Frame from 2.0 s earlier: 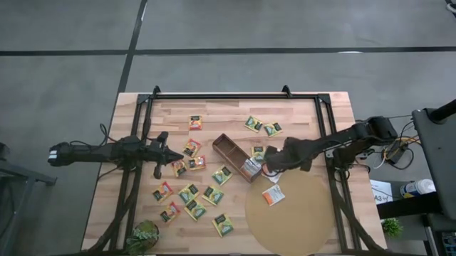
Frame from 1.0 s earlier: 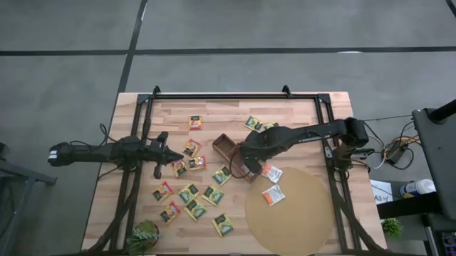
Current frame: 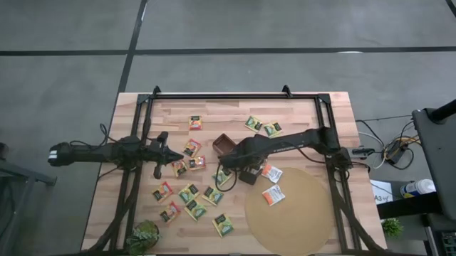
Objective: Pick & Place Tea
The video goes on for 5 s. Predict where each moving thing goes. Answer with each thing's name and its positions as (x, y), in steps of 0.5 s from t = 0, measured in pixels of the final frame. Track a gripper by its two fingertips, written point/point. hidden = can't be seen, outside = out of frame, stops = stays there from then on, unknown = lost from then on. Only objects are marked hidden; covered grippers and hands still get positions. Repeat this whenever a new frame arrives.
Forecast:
robot's right gripper: (255, 161)/(255, 161) (255, 161)/(255, 161) (254, 163)/(256, 160) (257, 163)/(260, 158) (276, 172)/(282, 171) (273, 176)/(280, 177) (275, 177)/(282, 179) (274, 174)/(279, 176) (275, 174)/(280, 176) (277, 174)/(278, 174) (280, 166)/(280, 166)

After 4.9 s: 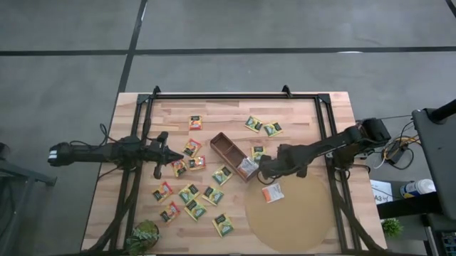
robot's right gripper: (277, 168)/(277, 168) (266, 158)/(266, 158) (253, 153)/(253, 153) (250, 156)/(250, 156) stops

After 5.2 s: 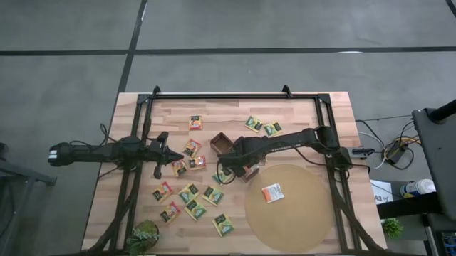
robot's right gripper: (251, 158)/(254, 155) (251, 157)/(254, 154) (251, 157)/(254, 154) (247, 163)/(247, 163) (241, 167)/(241, 167) stops

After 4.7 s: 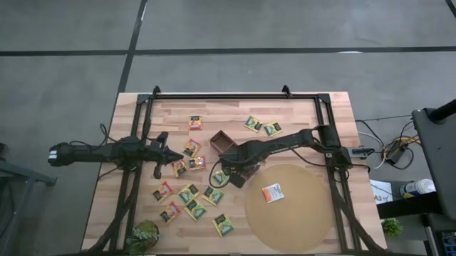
robot's right gripper: (243, 170)/(243, 170) (245, 166)/(245, 166) (248, 165)/(248, 165) (244, 164)/(244, 164) (248, 160)/(248, 160) (258, 149)/(258, 149) (263, 149)/(263, 149) (257, 155)/(257, 155) (257, 157)/(257, 157) (248, 161)/(248, 161) (247, 160)/(247, 160)

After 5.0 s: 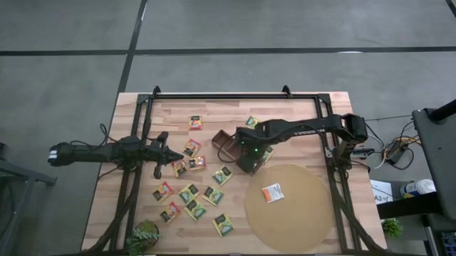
white and orange tea packet: (273, 193) (273, 193) (273, 193) (273, 193) (273, 193) (273, 193) (275, 183) (276, 173) (276, 164) (268, 159) (260, 155)
robot's right gripper: (247, 160)/(247, 160) (249, 164)/(249, 164) (264, 174)/(265, 173) (272, 185)/(278, 181) (276, 189)/(283, 185) (275, 189)/(281, 186) (276, 187)/(277, 186) (279, 179)/(279, 179) (276, 158)/(276, 158) (265, 146)/(265, 146) (257, 144)/(257, 144)

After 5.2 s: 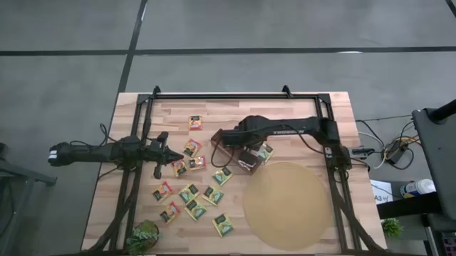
robot's right gripper: (255, 142)/(255, 142) (255, 145)/(255, 145) (258, 148)/(258, 148) (256, 151)/(256, 150) (254, 153)/(256, 147) (252, 152)/(255, 146) (247, 157)/(247, 157) (243, 172)/(243, 172) (240, 174)/(240, 173) (242, 167)/(242, 167) (248, 161)/(248, 161)

